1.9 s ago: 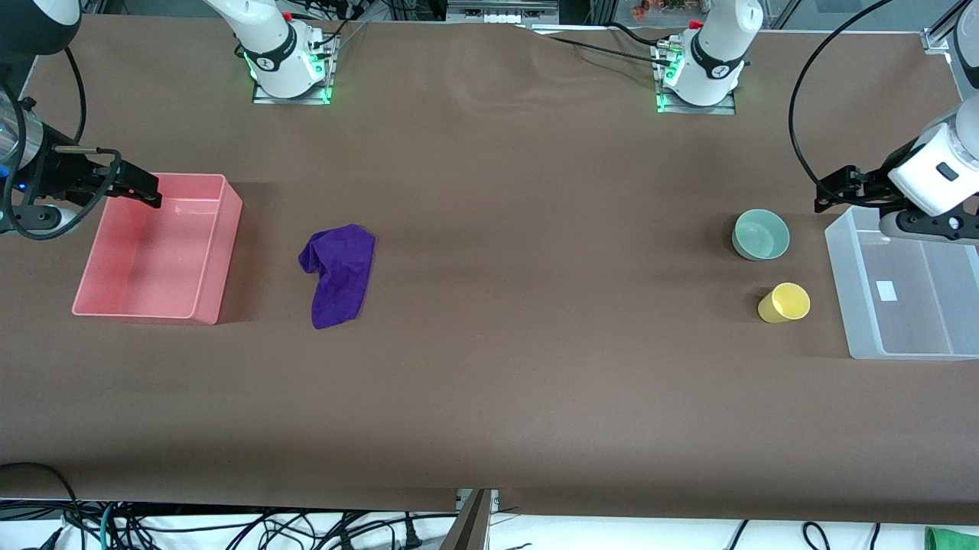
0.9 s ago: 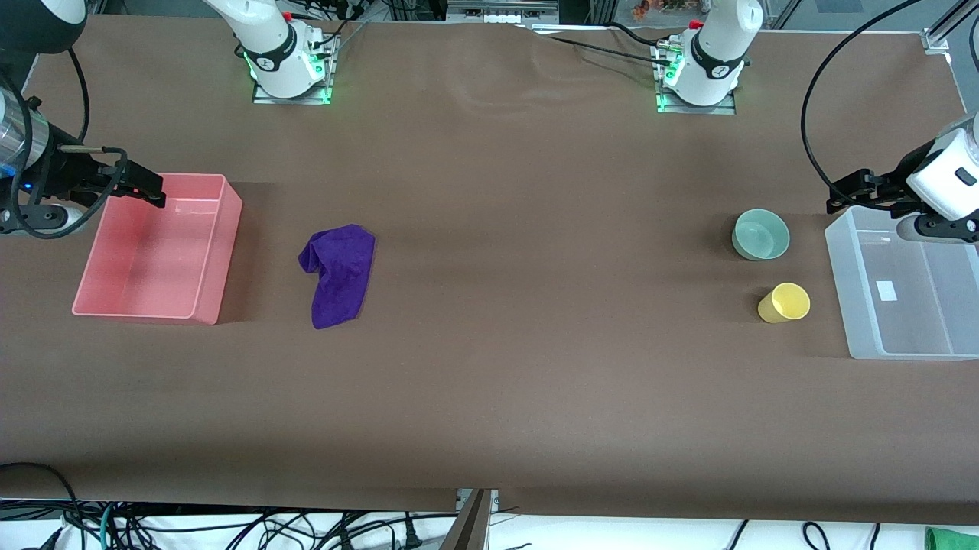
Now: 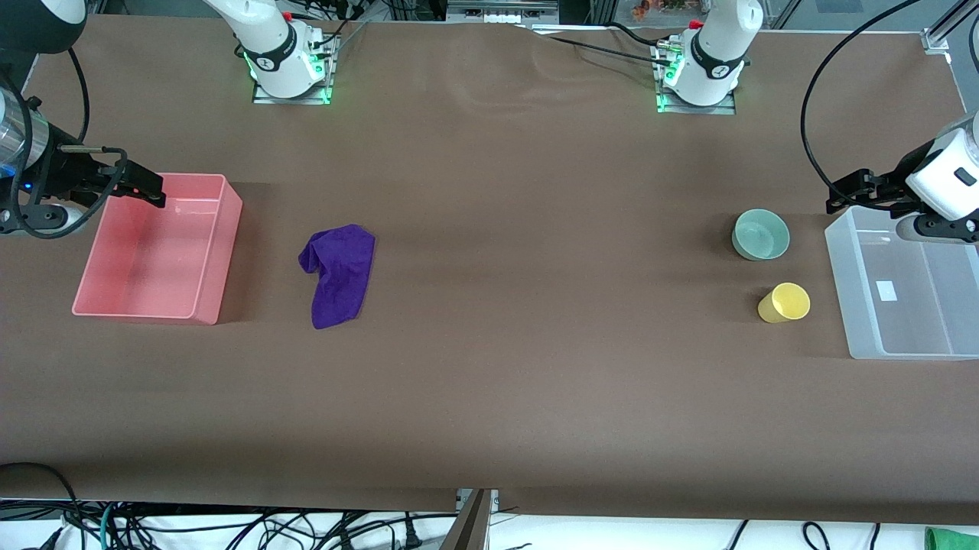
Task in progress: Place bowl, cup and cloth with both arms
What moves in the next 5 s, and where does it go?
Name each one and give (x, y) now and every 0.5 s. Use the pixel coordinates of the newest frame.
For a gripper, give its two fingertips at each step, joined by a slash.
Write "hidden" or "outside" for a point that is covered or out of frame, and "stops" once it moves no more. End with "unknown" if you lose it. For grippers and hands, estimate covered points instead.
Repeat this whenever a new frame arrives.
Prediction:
purple cloth: (338, 275) (338, 275) (338, 275) (338, 275) (338, 275) (338, 275) (338, 275) (338, 275) (340, 275) (333, 273) (298, 263)
robot's left gripper: (831, 207)/(889, 211) (831, 207)/(889, 211) (831, 207)/(889, 211) (830, 207)/(889, 211) (826, 214)/(883, 218) (824, 215)/(881, 219) (814, 230)/(870, 234) (801, 256)/(848, 267) (777, 238)/(817, 247) (766, 235)/(782, 240) (784, 243)/(785, 243)
robot's right gripper: (98, 201)/(160, 200) (98, 201)/(160, 200) (100, 203)/(161, 202) (102, 208)/(164, 208) (125, 210)/(186, 208) (199, 236)/(250, 234) (280, 246)/(321, 250) (311, 254)/(350, 257) (333, 259)/(354, 260) (341, 259)/(345, 259) (287, 249)/(292, 249)

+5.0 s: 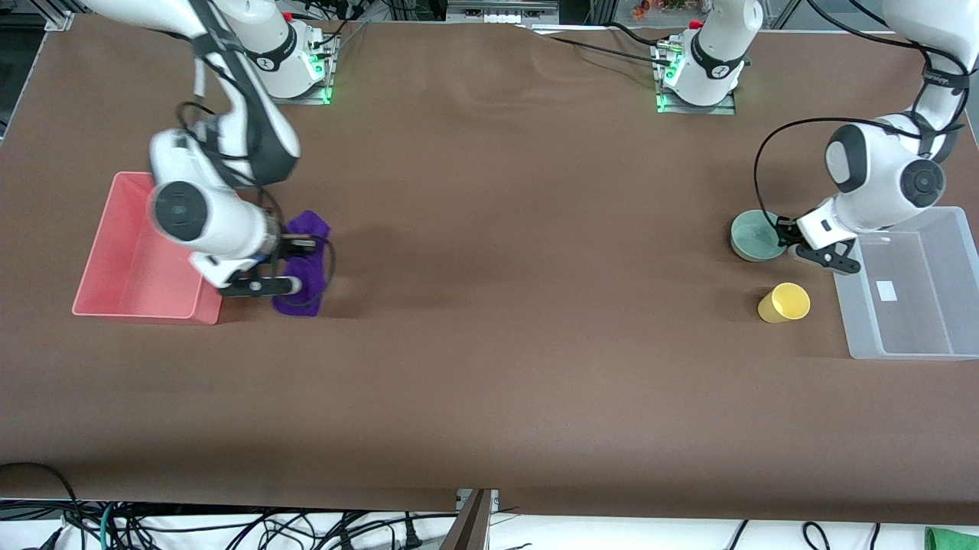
purple cloth: (303, 264) (202, 243) (172, 229) (169, 232) (170, 242) (173, 249) stops
green bowl: (759, 235) (840, 226) (902, 251) (904, 272) (901, 277) (901, 277) (901, 277) (901, 277) hidden hidden hidden
yellow cup: (785, 302) (785, 302) (785, 302) (785, 302) (785, 302) (785, 302) (785, 302) (785, 302) (785, 302) (788, 301) (835, 288)
robot's left gripper: (782, 242)/(783, 243) (865, 236)/(867, 236) (940, 256)/(942, 256) (930, 283)/(937, 287) (949, 268)/outside (934, 262)/outside (895, 258)/(947, 280) (822, 274)/(867, 294) (806, 301)/(847, 321) (801, 308)/(811, 313) (815, 313)/(817, 314)
robot's right gripper: (293, 250)/(297, 250) (184, 231)/(189, 230) (153, 216)/(158, 215) (157, 219)/(162, 218) (159, 225)/(163, 224) (129, 231)/(160, 223) (107, 240)/(154, 223) (112, 228)/(169, 210) (71, 219)/(137, 202) (91, 196)/(153, 192) (94, 191)/(156, 189)

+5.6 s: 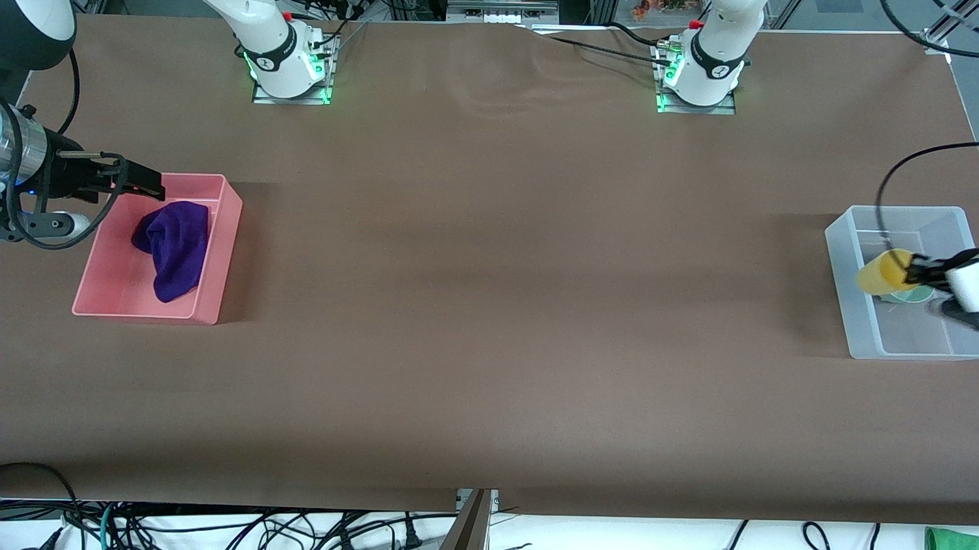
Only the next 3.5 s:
yellow cup: (887, 272) (907, 267) (917, 266) (912, 269) stops
robot's left gripper: (910, 276)/(912, 277) (959, 254)/(961, 255) (940, 272)/(947, 275) (944, 262)/outside (858, 252)/(912, 273) (812, 240)/(871, 259) (812, 231)/(871, 238) (799, 215)/(858, 221)

